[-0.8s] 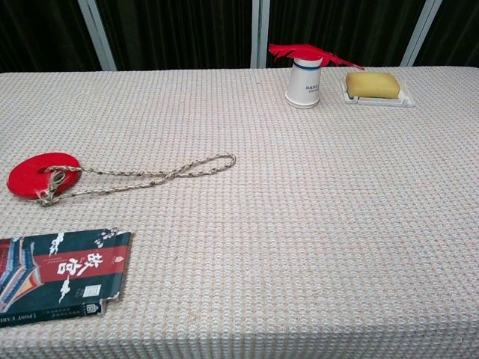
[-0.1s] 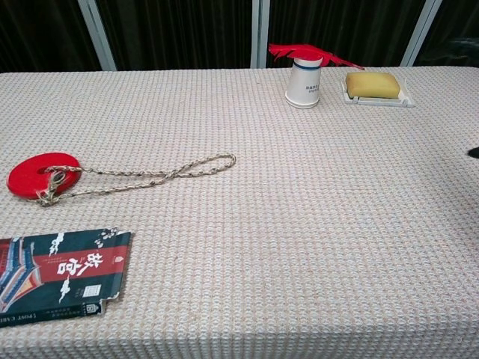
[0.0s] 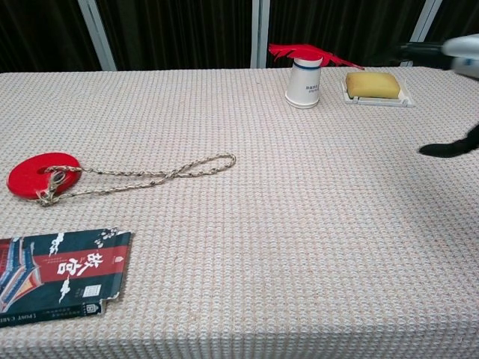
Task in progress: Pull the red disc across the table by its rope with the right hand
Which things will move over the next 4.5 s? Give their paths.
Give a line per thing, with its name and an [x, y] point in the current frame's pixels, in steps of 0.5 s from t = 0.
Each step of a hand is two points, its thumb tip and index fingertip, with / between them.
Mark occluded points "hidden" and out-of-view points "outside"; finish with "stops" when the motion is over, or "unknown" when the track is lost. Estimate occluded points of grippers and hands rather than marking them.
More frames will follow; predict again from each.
red disc: [44, 176] [44, 176] [44, 176] [44, 176] [45, 176] [56, 177] [131, 179] [302, 171] [415, 161] [433, 159]
braided rope: [135, 179] [135, 179] [135, 179] [135, 179] [136, 183] [148, 176] [228, 154] [374, 143] [454, 147] [437, 126]
right robot hand: [420, 150]/[391, 54] [266, 183]/[233, 122] [232, 200]/[204, 154] [229, 207]/[208, 169] [230, 202]/[229, 181] [234, 174]/[249, 166] [315, 128]/[332, 122] outside outside [417, 67]/[429, 61]

